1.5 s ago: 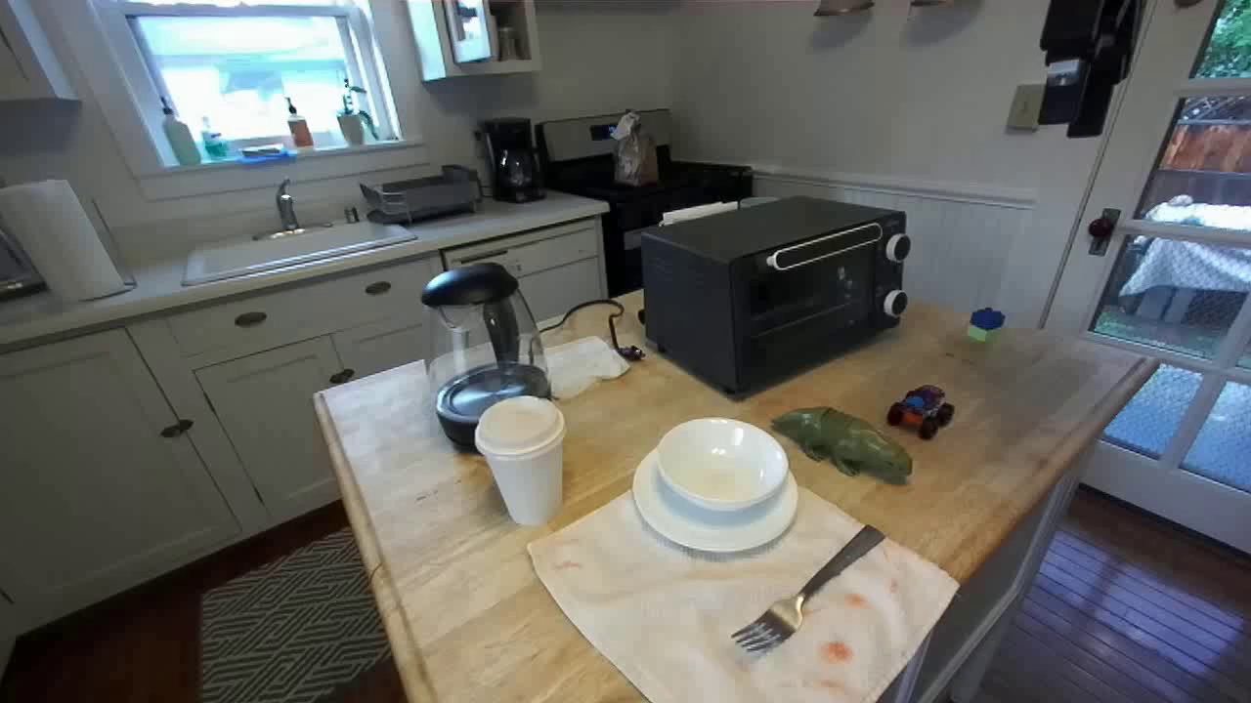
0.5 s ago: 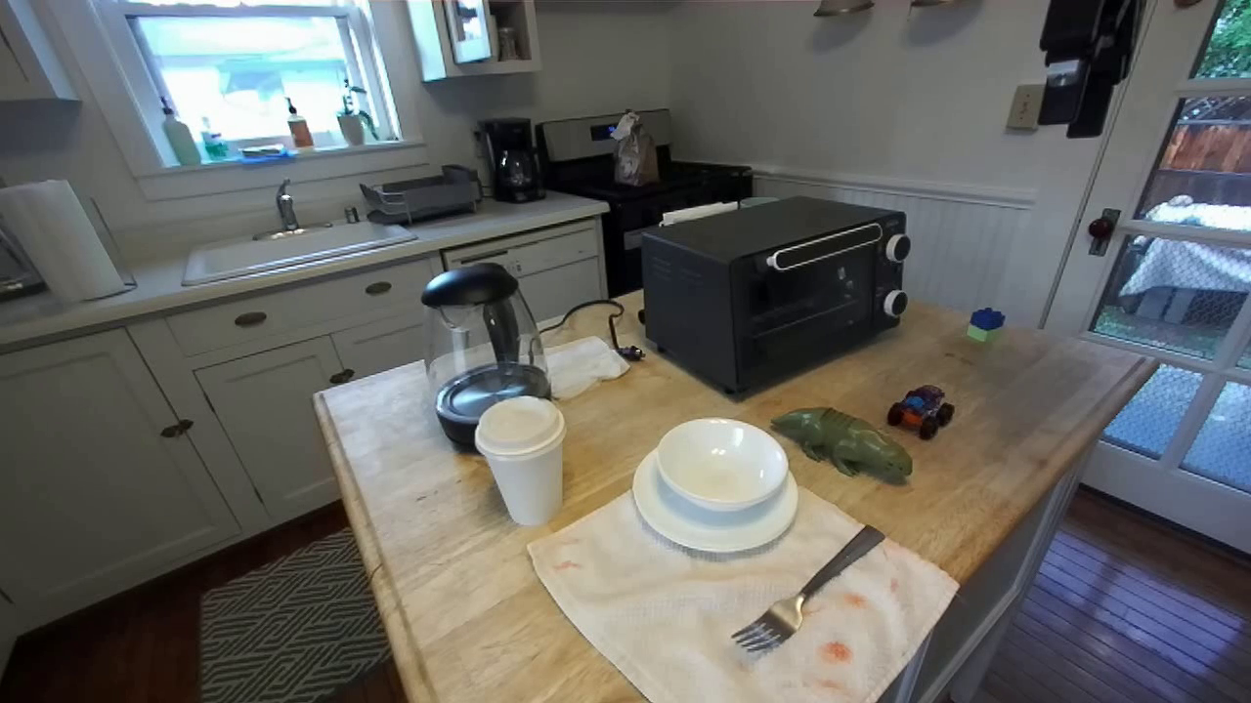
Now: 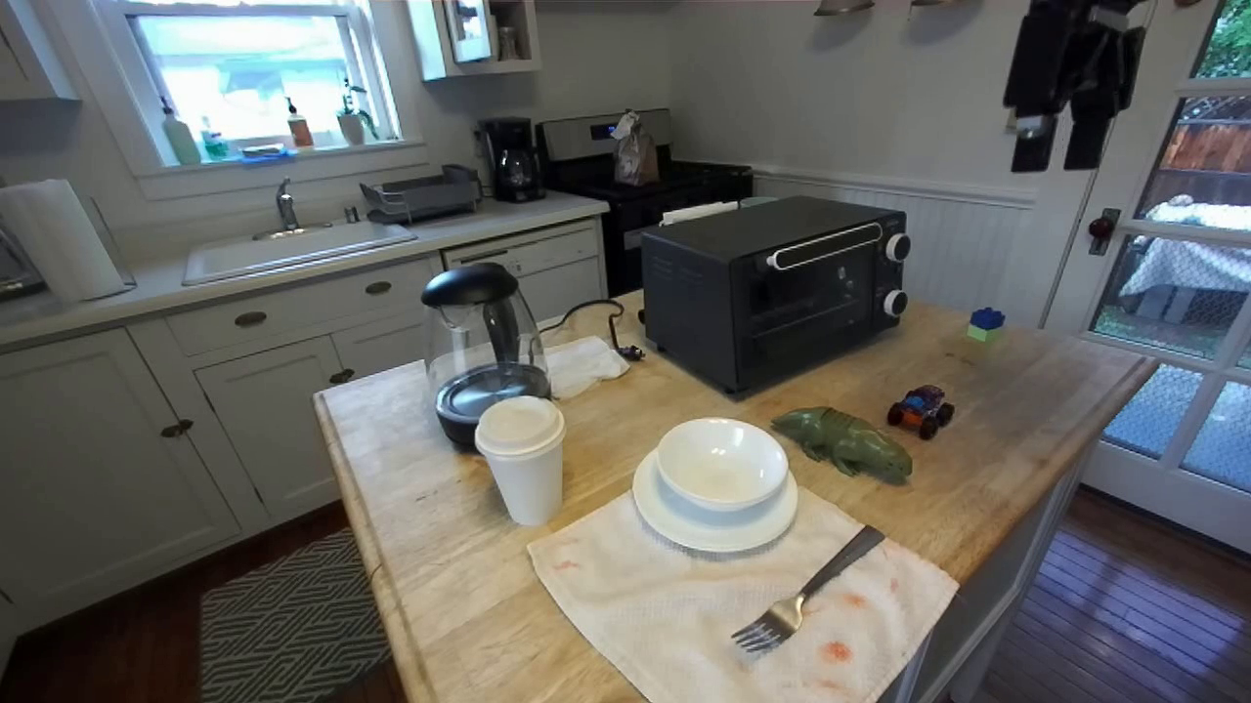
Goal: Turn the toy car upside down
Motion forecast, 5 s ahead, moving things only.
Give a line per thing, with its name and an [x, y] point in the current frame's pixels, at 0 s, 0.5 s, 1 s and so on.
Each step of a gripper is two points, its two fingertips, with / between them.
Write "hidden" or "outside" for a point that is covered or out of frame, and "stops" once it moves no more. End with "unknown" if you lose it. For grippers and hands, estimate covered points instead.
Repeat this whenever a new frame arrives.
gripper: [1079, 172]/[1029, 176] [1062, 283]/[974, 299] [1072, 317]/[979, 327] [1073, 320]/[978, 328] [1074, 341]/[980, 342] [1039, 368]/[949, 359] [1013, 375]/[929, 361] [993, 386]/[914, 368] [967, 398]/[916, 385] [954, 394]/[918, 384] [969, 392]/[904, 374]

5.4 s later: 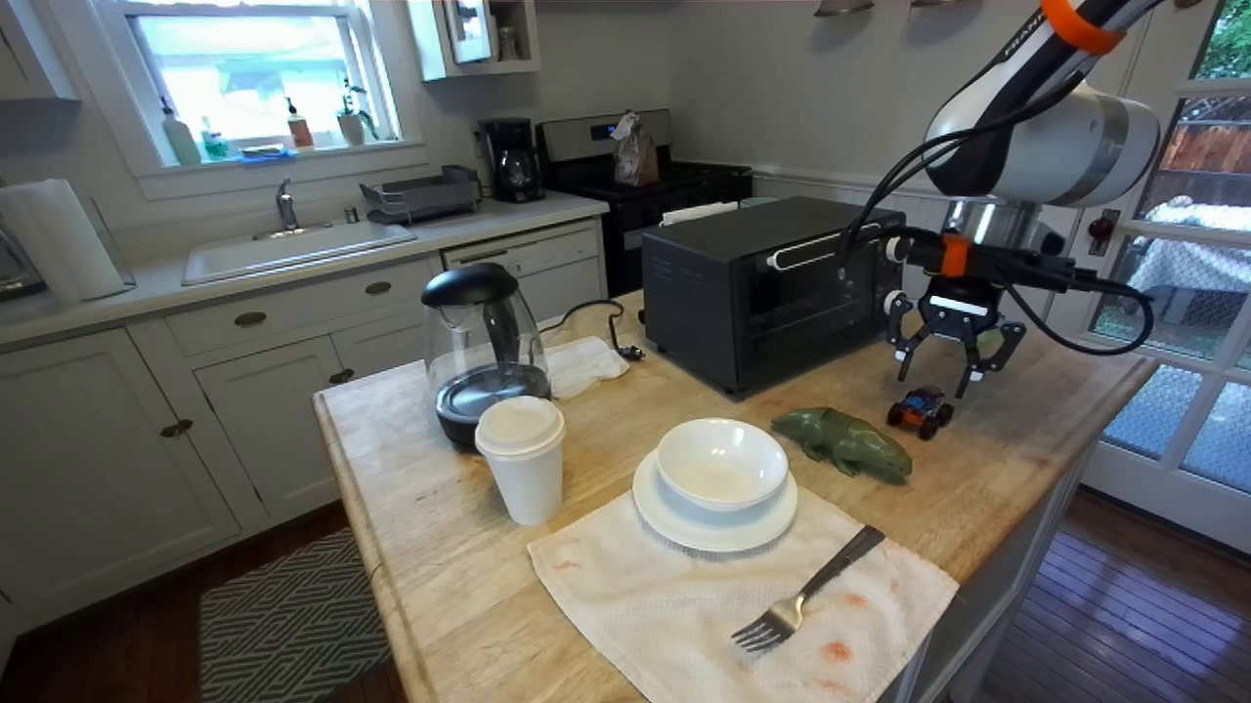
toy monster truck: [921, 410] [916, 413] [911, 404] [919, 384] [927, 363] [931, 350] [927, 351] [924, 353] hidden hidden hidden
gripper: [959, 397]/[906, 382] [941, 398]/[917, 392] [936, 388]/[912, 381] [945, 356]/[922, 352] [951, 328]/[928, 327] [944, 320]/[922, 320] [933, 332]/[911, 332] [933, 335]/[911, 334] [934, 333]/[912, 333] [941, 334]/[917, 334] [970, 347]/[908, 349]

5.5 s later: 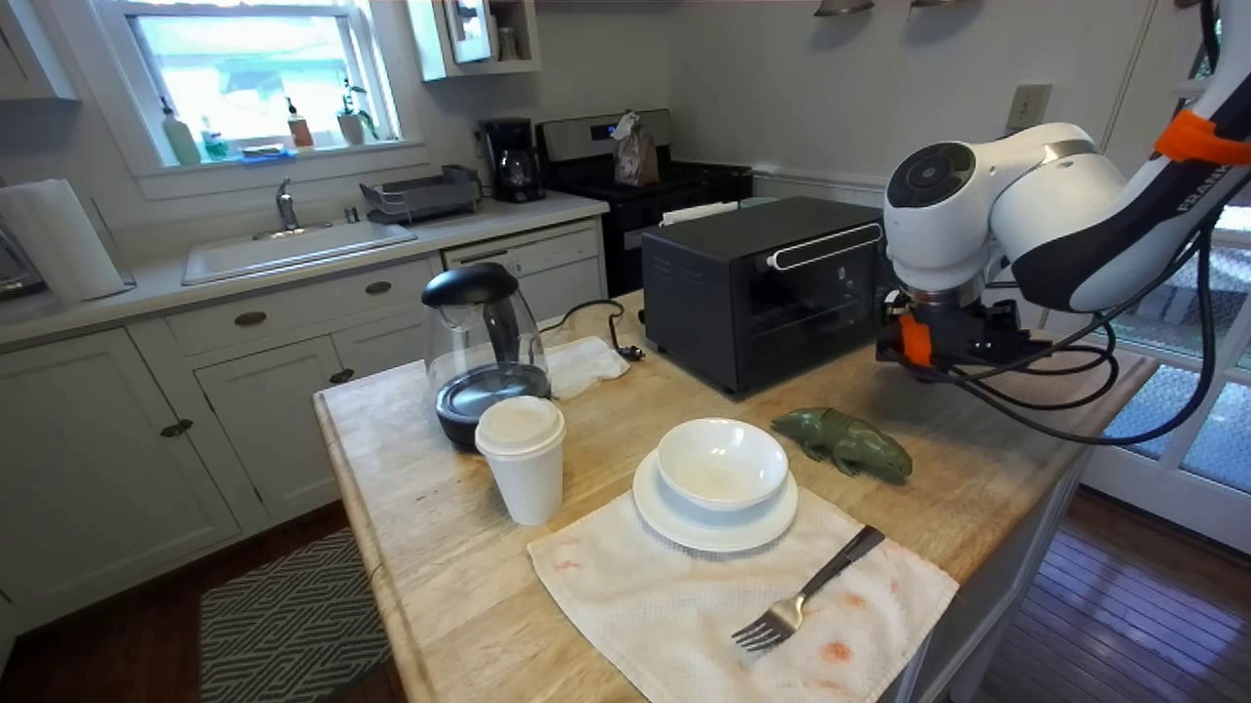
gripper: [983, 349]/[911, 347] [998, 345]/[926, 340] [997, 345]/[924, 341] [984, 350]/[914, 344] [967, 350]/[901, 342] [968, 358]/[902, 349] [974, 363]/[908, 352] [968, 367]/[908, 356] [945, 372]/[919, 368] [940, 376]/[911, 371] [972, 382]/[907, 375]

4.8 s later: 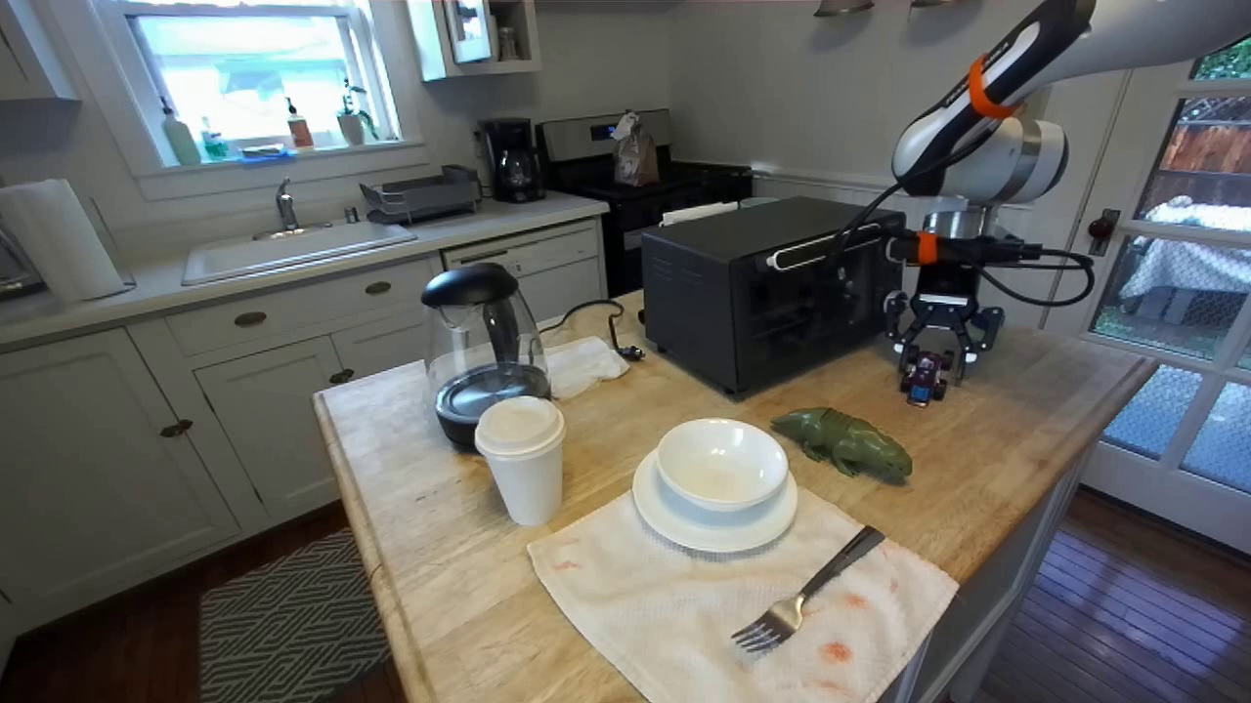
gripper: [961, 380]/[909, 373] [976, 384]/[906, 378] [977, 389]/[905, 386] [971, 396]/[900, 393] [961, 401]/[900, 397] [952, 401]/[905, 398] [951, 396]/[905, 393] [946, 384]/[901, 381] [929, 378]/[887, 374] [946, 379]/[890, 373] [963, 379]/[893, 372]

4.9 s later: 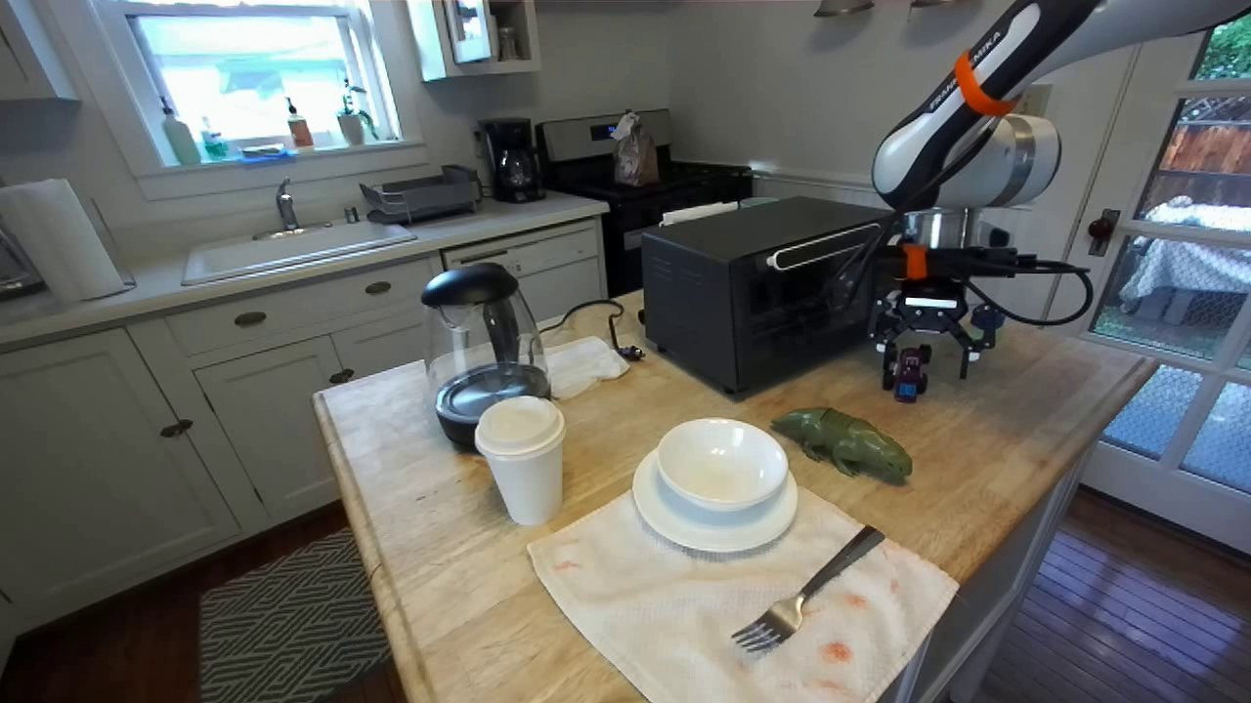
gripper: [962, 377]/[892, 371] [972, 383]/[900, 378] [982, 383]/[909, 379] [966, 381]/[895, 376] [956, 383]/[887, 380] [961, 381]/[890, 380] [958, 392]/[887, 391] [945, 400]/[897, 399] [943, 397]/[897, 396] [947, 371]/[902, 373] [957, 360]/[910, 364]

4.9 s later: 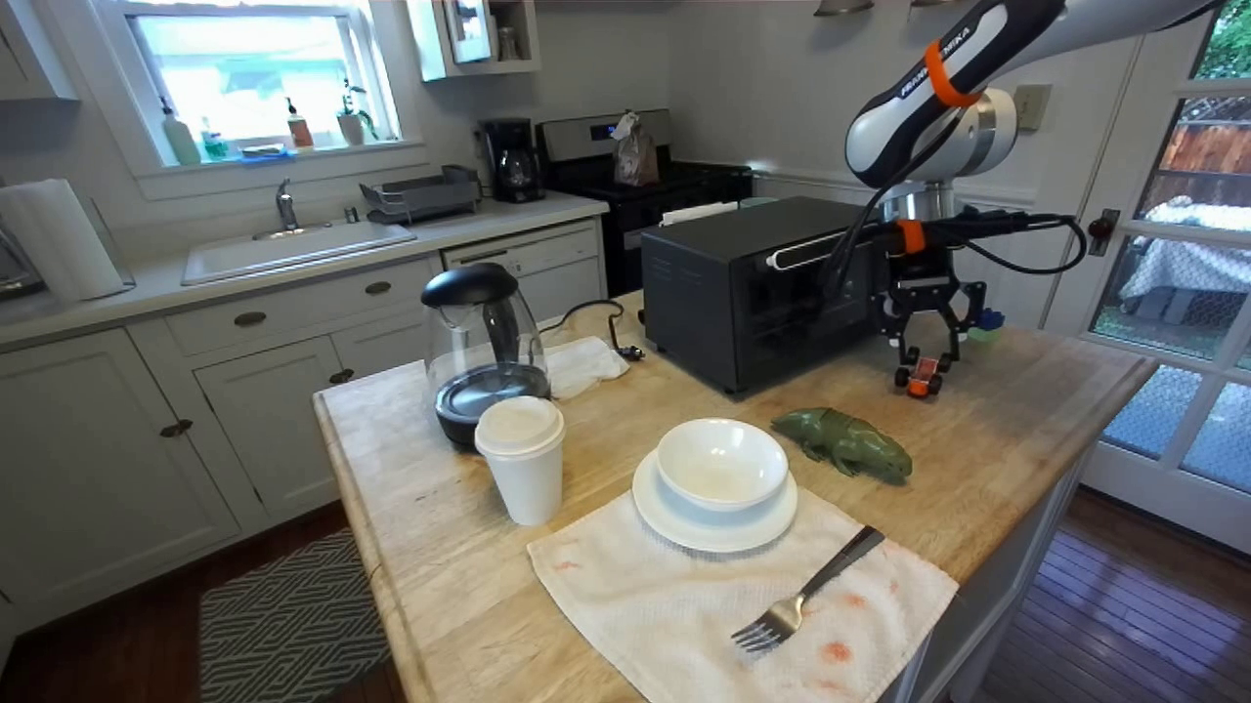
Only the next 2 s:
gripper: [956, 361]/[910, 365] [970, 350]/[900, 357] [959, 336]/[888, 340] [971, 295]/[899, 298] [991, 265]/[917, 269]

